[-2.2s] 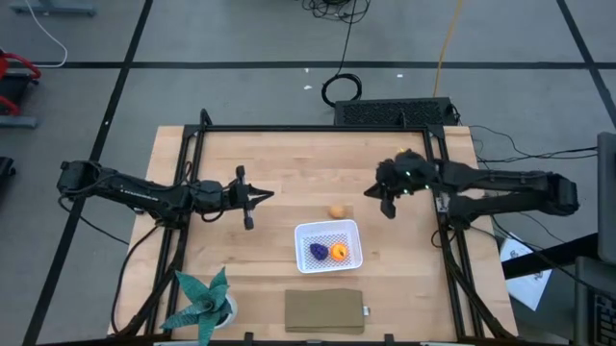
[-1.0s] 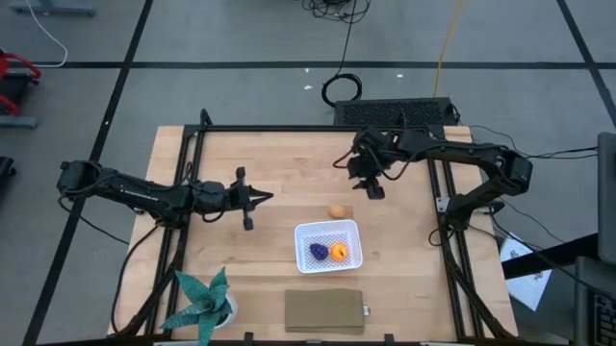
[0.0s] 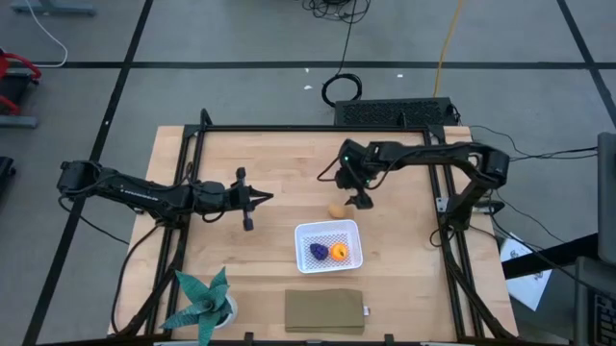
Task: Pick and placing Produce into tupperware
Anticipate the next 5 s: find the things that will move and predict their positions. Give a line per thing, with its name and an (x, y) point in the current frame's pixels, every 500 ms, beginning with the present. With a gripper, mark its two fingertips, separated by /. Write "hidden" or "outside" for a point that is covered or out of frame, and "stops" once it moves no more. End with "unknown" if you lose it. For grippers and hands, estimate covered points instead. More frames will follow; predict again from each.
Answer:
tan potato: (337, 211) (337, 211) (337, 211) (337, 212) (338, 212) (342, 209) (349, 208) (356, 207) (361, 207) (363, 198) (362, 192)
robot's right gripper: (345, 203)/(339, 187) (343, 214)/(336, 198) (340, 215)/(332, 199) (340, 221)/(331, 206) (338, 220)/(331, 208) (341, 214)/(334, 202) (347, 203)/(342, 189) (354, 201)/(350, 191) (353, 200)/(350, 191) (355, 198)/(352, 189) (356, 181)/(354, 165)

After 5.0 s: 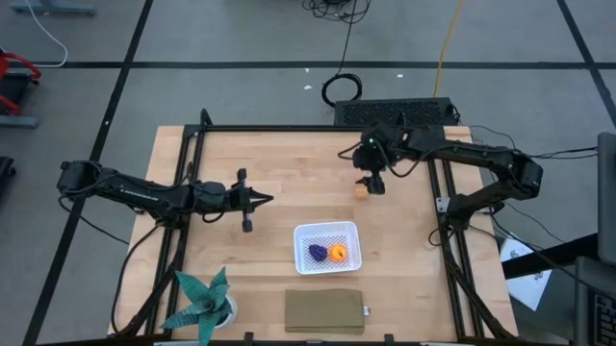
tan potato: (362, 192) (362, 192) (362, 192) (361, 193) (361, 194) (361, 195) (361, 195) (362, 191) (363, 190) (355, 195) (338, 221)
robot's right gripper: (356, 181)/(354, 165) (356, 186)/(359, 168) (359, 193)/(362, 176) (358, 201)/(360, 184) (360, 202)/(361, 187) (359, 202)/(360, 190) (360, 202)/(360, 193) (360, 197)/(360, 189) (364, 197)/(363, 187) (355, 203)/(355, 193) (340, 228)/(338, 218)

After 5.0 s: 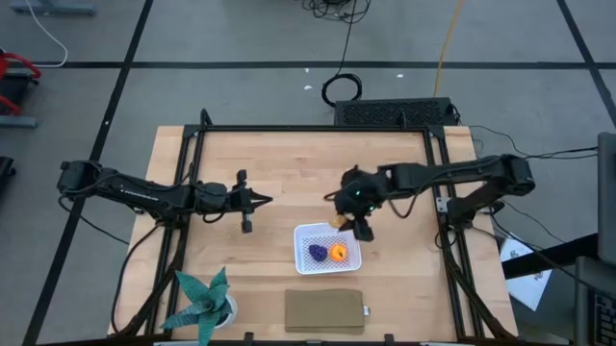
tan potato: (338, 221) (328, 235) (326, 238) (325, 242) (326, 243) (327, 242) stops
robot's right gripper: (340, 228)/(338, 218) (331, 242)/(328, 232) (329, 250)/(325, 240) (328, 247)/(324, 237) (327, 252)/(323, 241) (327, 252)/(322, 241) (327, 253)/(322, 241) (326, 251)/(322, 238) (325, 229)/(323, 222) (336, 207)/(336, 206) (344, 216)/(344, 216)

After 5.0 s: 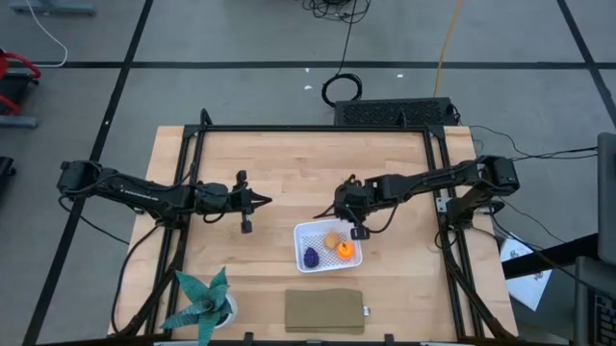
robot's left gripper: (272, 199)/(272, 201) (272, 199)/(272, 201) (272, 199)/(272, 201) (272, 199)/(272, 200) (271, 190)/(271, 190) (261, 177)/(261, 177) (240, 182)/(240, 182) (242, 193)/(242, 193) (237, 184)/(237, 184) (241, 192)/(241, 192) (242, 193)/(242, 193)
robot's right gripper: (344, 216)/(344, 216) (346, 220)/(346, 220) (348, 221)/(348, 221) (346, 221)/(346, 221) (344, 205)/(344, 205) (364, 184)/(364, 184) (382, 192)/(382, 192) (383, 200)/(383, 200) stops

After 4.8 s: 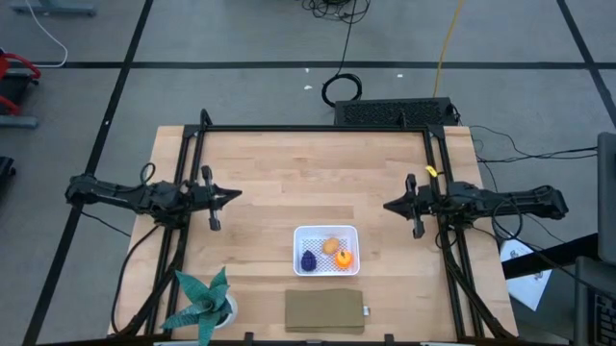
robot's left gripper: (242, 193)/(242, 193) (242, 192)/(242, 192) (244, 193)/(244, 193) (241, 191)/(241, 191) (242, 201)/(242, 201) (242, 204)/(242, 204) (242, 194)/(242, 194) (243, 202)/(243, 202) (244, 213)/(244, 213) stops
robot's right gripper: (385, 205)/(385, 205) (384, 198)/(384, 198) (384, 200)/(384, 200) (384, 201)/(384, 201) (383, 204)/(383, 204) (382, 203)/(382, 203) (382, 192)/(382, 192) (381, 197)/(381, 197) (380, 199)/(380, 199) (380, 205)/(380, 205) (381, 204)/(381, 204)

